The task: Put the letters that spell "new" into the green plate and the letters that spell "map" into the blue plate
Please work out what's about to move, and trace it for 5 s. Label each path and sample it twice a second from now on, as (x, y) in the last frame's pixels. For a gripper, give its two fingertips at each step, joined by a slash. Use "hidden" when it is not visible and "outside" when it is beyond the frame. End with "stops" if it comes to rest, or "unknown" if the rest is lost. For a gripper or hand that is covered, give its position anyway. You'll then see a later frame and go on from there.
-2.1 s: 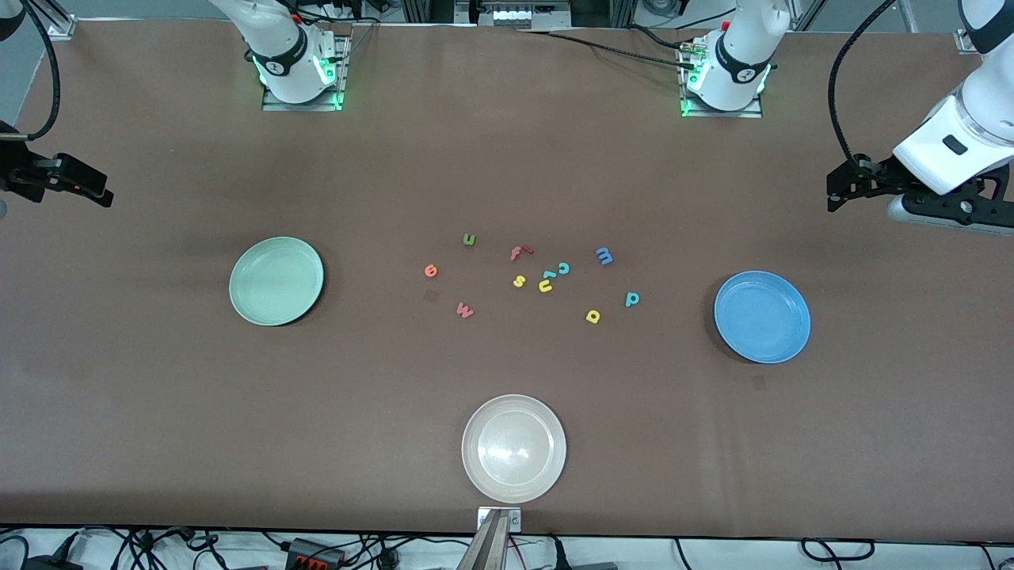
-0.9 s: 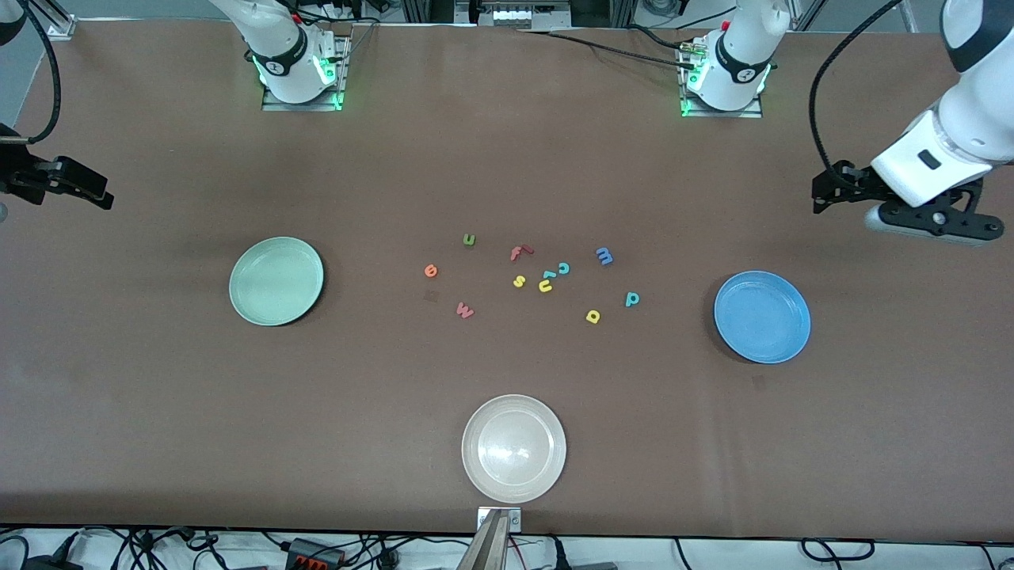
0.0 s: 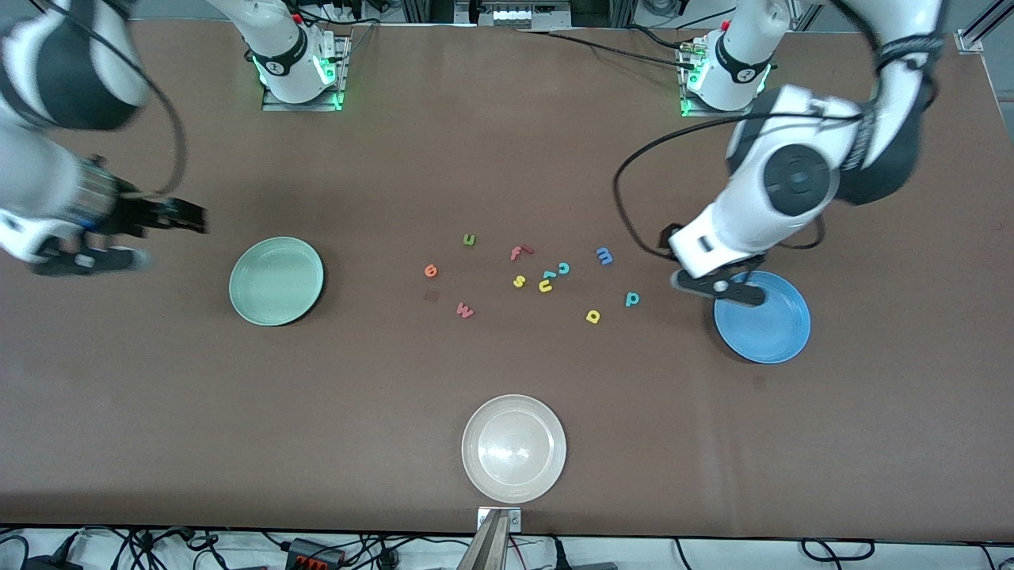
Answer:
teal letter p: (632, 298) hidden hidden hidden hidden hidden hidden hidden hidden (757, 326) (757, 326)
robot's left gripper: (672, 252)/(724, 264) (615, 292)/(660, 299) (611, 298)/(651, 303) (615, 301)/(642, 305) (623, 299)/(636, 301) (633, 295)/(645, 296) (722, 306)/(736, 307) (747, 314)/(768, 317) (687, 295)/(731, 294) (606, 266)/(645, 253) (596, 264)/(619, 257)
robot's right gripper: (147, 233)/(202, 229) (286, 277)/(332, 266) (377, 269)/(419, 262) (403, 275)/(437, 269) (409, 271)/(441, 266) (412, 272)/(434, 268) (417, 274)/(429, 272) (340, 295)/(353, 295) (267, 273)/(280, 274) (266, 275)/(280, 277) (286, 278)/(329, 279)

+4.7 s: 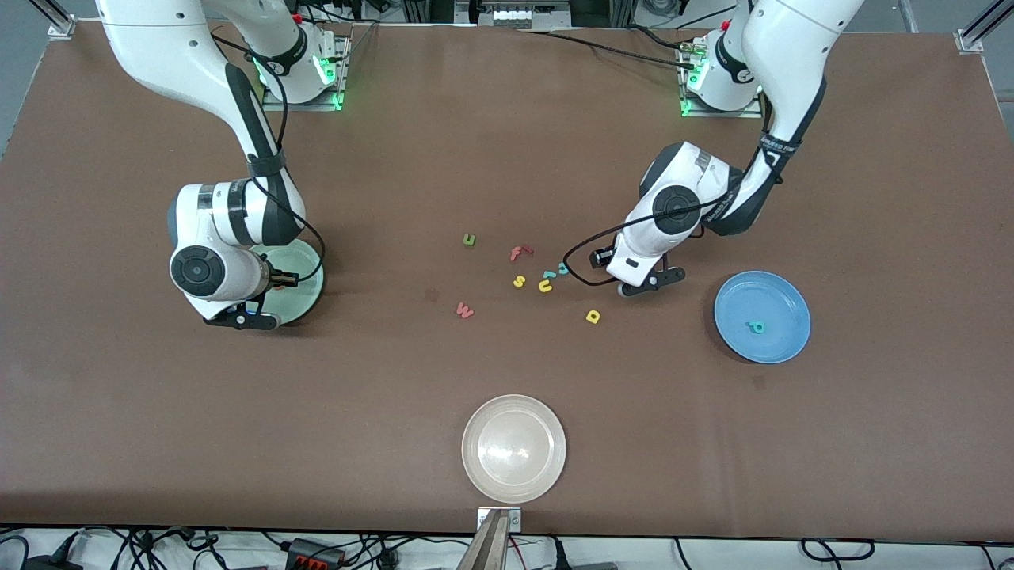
robot's left gripper: (599, 263)/(629, 253) (594, 262)/(615, 255) (597, 259)/(610, 255) (615, 260)/(626, 257) (711, 287)/(725, 286) (751, 305)/(769, 306) (699, 306)/(745, 312) (603, 292)/(646, 302) (584, 299)/(620, 315) (579, 305)/(607, 319) (583, 309)/(600, 318)
robot's right gripper: (260, 278)/(287, 280) (343, 270)/(386, 269) (428, 247)/(465, 251) (450, 241)/(478, 245) (457, 238)/(482, 241) (465, 239)/(479, 240) (408, 273)/(419, 275) (299, 268)/(311, 269) (289, 264)/(300, 265) (281, 274)/(311, 276) (343, 295)/(387, 286)

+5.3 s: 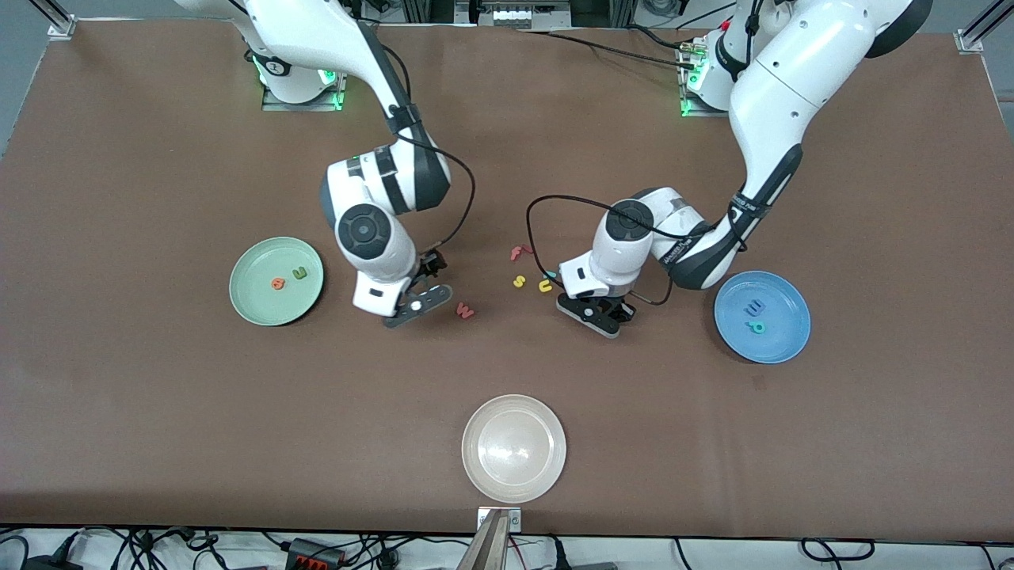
red letter w: (464, 310) (464, 310) hidden hidden hidden hidden hidden hidden (258, 279) stops
robot's left gripper: (590, 315)/(601, 321) (667, 331)/(679, 336) (743, 322)/(757, 326) (723, 306)/(765, 316) (764, 291)/(821, 299) (800, 267)/(863, 271) (813, 230)/(874, 228) (825, 214)/(886, 220) (830, 208)/(893, 213) (833, 204)/(897, 212) (837, 204)/(902, 213)
robot's right gripper: (392, 294)/(431, 274) (422, 307)/(451, 282) (443, 316)/(468, 292) (452, 321)/(472, 301) (454, 322)/(462, 314) (357, 324)/(368, 318) (267, 278)/(279, 275) (240, 274)/(252, 272) (246, 279)/(257, 277) (230, 285)/(267, 279) (221, 303)/(263, 296)

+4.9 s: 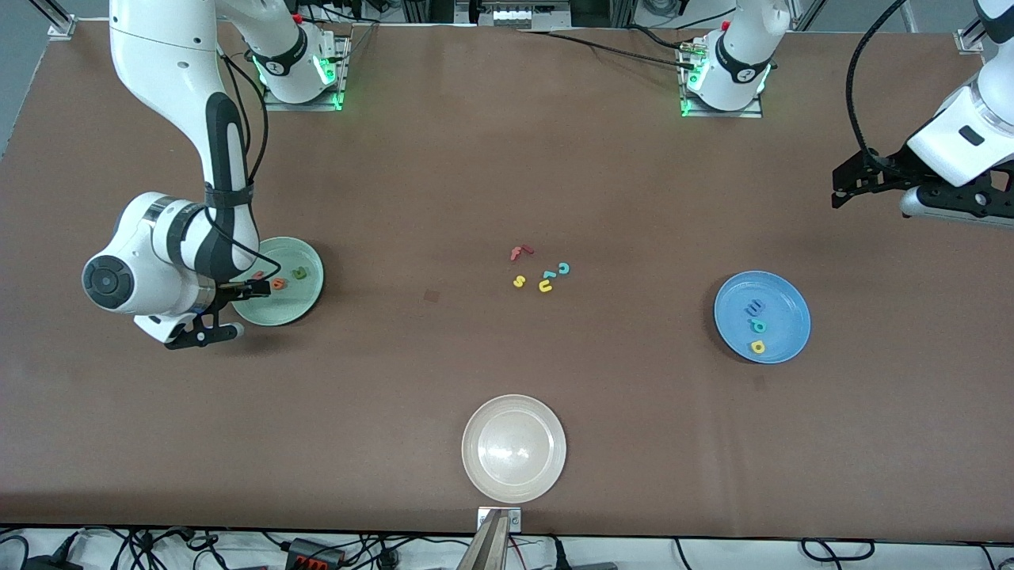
robot's right gripper: (221, 300)/(264, 292) (231, 310)/(271, 308) (173, 285)/(222, 285) (59, 260)/(119, 267) outside/(47, 232) (12, 219)/(75, 228) (12, 212)/(75, 220) (31, 191)/(93, 196) stops

